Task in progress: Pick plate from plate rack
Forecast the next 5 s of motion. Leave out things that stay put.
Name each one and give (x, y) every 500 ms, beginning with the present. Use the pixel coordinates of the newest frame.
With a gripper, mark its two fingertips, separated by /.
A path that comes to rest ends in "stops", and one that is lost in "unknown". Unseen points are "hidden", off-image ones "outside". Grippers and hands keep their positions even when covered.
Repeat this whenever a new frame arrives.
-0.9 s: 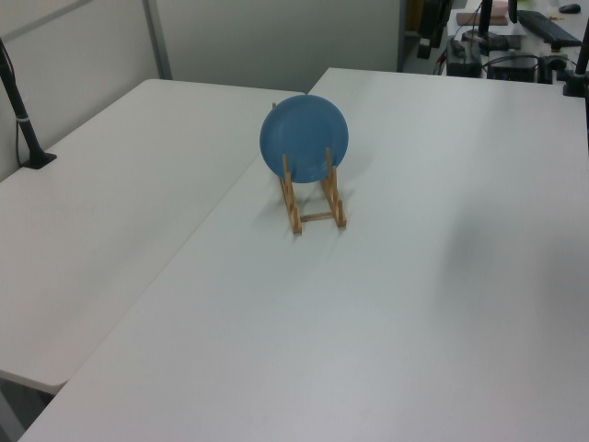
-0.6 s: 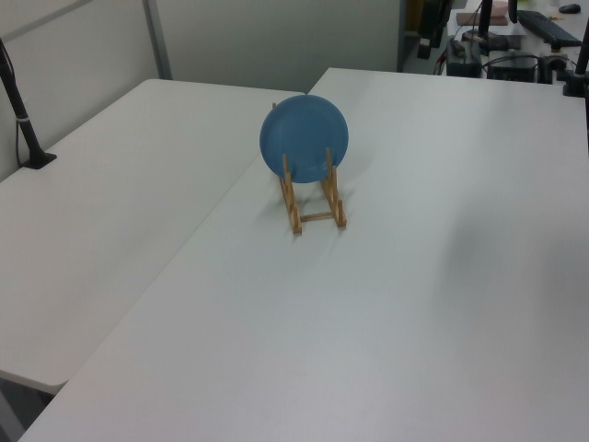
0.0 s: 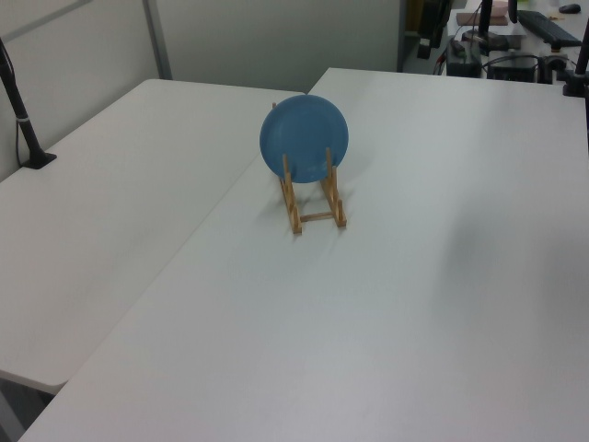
blue plate: (304, 139) (304, 139) (304, 139) (304, 139) (304, 139) (304, 139) (303, 138) (293, 130) (293, 99) (358, 83) (428, 116)
gripper: (433, 48)/(422, 59) (433, 49)/(423, 59) (441, 50)/(437, 62) (439, 41)/(434, 55) (383, 42)/(372, 58) (342, 67)/(328, 83) (326, 92)/(315, 105) (318, 104)/(314, 108) (319, 83)/(318, 84) (371, 55)/(370, 56) (452, 77)/(452, 77)

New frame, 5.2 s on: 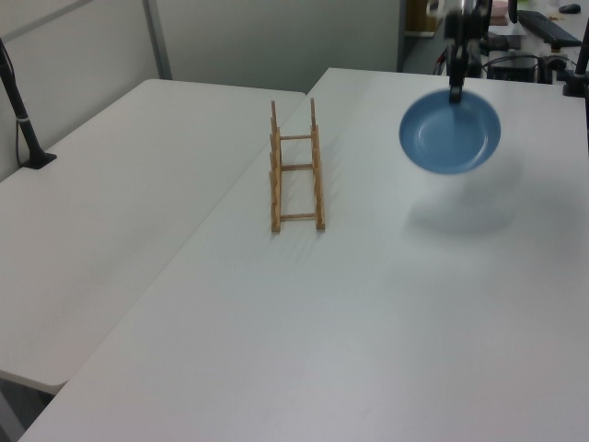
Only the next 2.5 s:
blue plate: (449, 132) (440, 175) (438, 189) (436, 198) stops
gripper: (454, 106)/(454, 106) (446, 150)/(446, 150) (445, 169)/(445, 170) (445, 155)/(440, 158) (453, 74)/(443, 72) (460, 52)/(436, 60)

